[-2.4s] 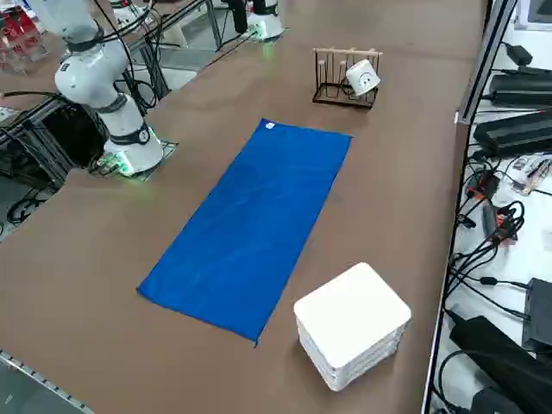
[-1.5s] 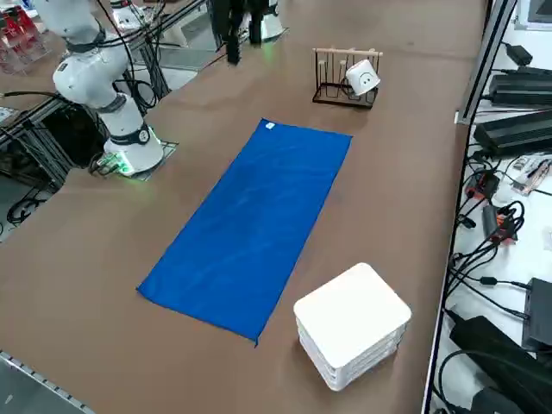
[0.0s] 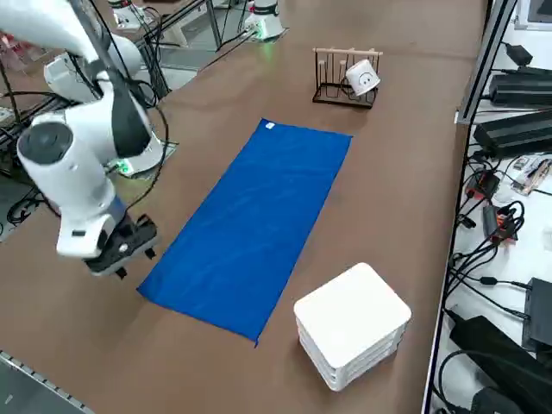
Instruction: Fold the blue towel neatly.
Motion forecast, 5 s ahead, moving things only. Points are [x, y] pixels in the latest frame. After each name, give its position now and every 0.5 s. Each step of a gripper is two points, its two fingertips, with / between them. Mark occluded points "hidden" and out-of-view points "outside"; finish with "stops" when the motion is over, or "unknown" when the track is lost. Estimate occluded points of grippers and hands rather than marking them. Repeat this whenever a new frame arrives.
blue towel: [250, 229] [250, 229] [250, 229] [250, 229] [250, 229] [250, 229] [250, 229] [251, 229] [251, 229] [252, 228] [259, 218]
gripper: [122, 274]/[151, 255] [125, 286]/[151, 269] [129, 293]/[152, 278] [130, 295]/[152, 281] [130, 297]/[152, 283] [130, 298]/[150, 285] [132, 297]/[151, 284] [138, 293]/[149, 285] [144, 286]/[145, 286] [150, 273]/[150, 272] [183, 235]/[183, 234]

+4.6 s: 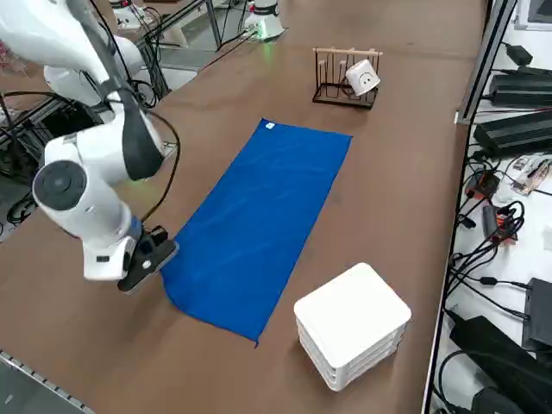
blue towel: [253, 228] [262, 215] [271, 201] [277, 189] [280, 177] [283, 167] stops
gripper: [155, 266]/[155, 266] [194, 222]/[195, 221] [230, 166]/[231, 165] [252, 126]/[253, 126] [268, 102]/[269, 102] [268, 98]/[268, 98] [269, 97]/[269, 97] [267, 101]/[267, 100] [266, 101]/[266, 101] [263, 103]/[265, 101] [274, 96]/[281, 87]

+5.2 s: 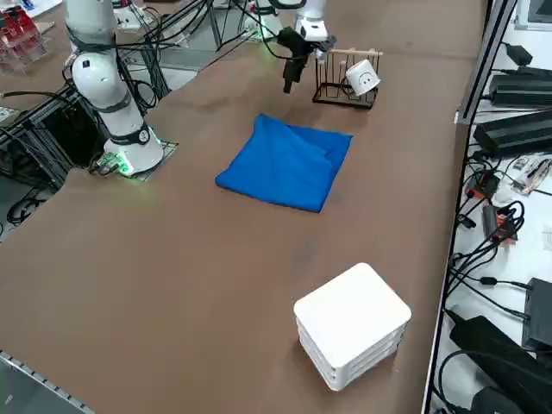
gripper: [288, 93]/[298, 83] [315, 118]/[325, 111] [321, 139]/[331, 132] [320, 148]/[331, 142] [318, 154]/[329, 148] [318, 156]/[329, 150] [323, 151]/[334, 145] stops

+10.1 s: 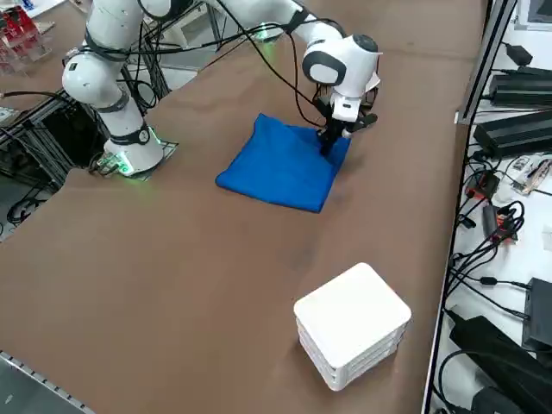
gripper: [325, 153]/[325, 152] [329, 147]/[329, 147] [334, 137]/[334, 136] [343, 124]/[343, 124] [353, 121]/[354, 121] [358, 119]/[358, 118] [356, 122]/[360, 119] [353, 122]/[369, 109] [353, 95]/[368, 82] [338, 67]/[350, 55] [317, 60]/[330, 46]

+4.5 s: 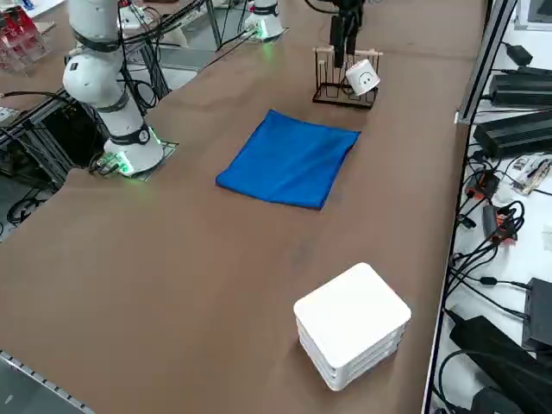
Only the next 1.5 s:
gripper: [338, 67]/[350, 55] [317, 60]/[330, 46] [281, 56]/[298, 41] [251, 42]/[270, 26]

